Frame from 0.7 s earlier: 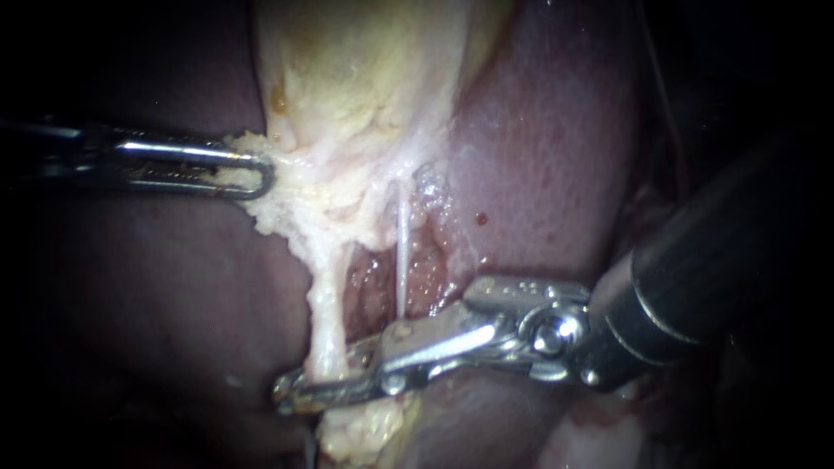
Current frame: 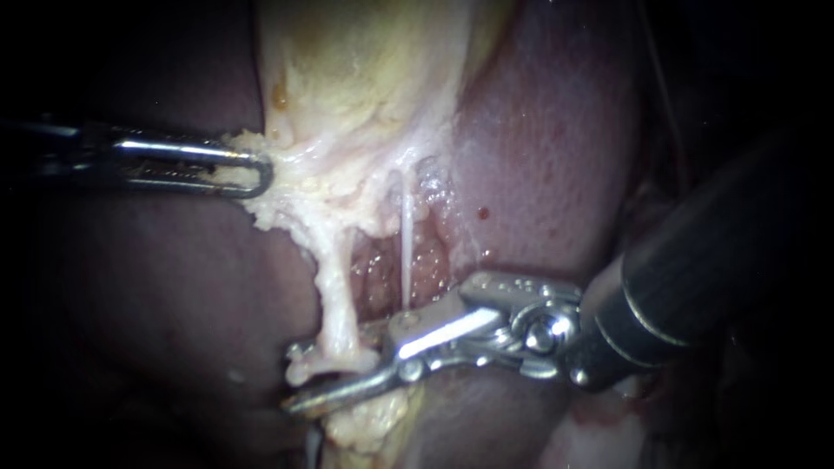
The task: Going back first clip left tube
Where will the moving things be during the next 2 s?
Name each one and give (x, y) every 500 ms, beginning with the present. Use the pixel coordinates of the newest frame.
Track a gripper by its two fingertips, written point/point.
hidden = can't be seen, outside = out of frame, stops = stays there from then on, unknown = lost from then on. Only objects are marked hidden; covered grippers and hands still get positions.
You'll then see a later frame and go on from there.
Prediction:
white surgical clip: (332, 365) (336, 322) (341, 322) stops
thick whitish tube (cystic duct): (338, 306) (339, 279) stops
right gripper: (289, 352)/(284, 406) (293, 274)/(284, 331) (303, 269)/(293, 328) (335, 283)/(332, 344) (416, 266)/(418, 336)

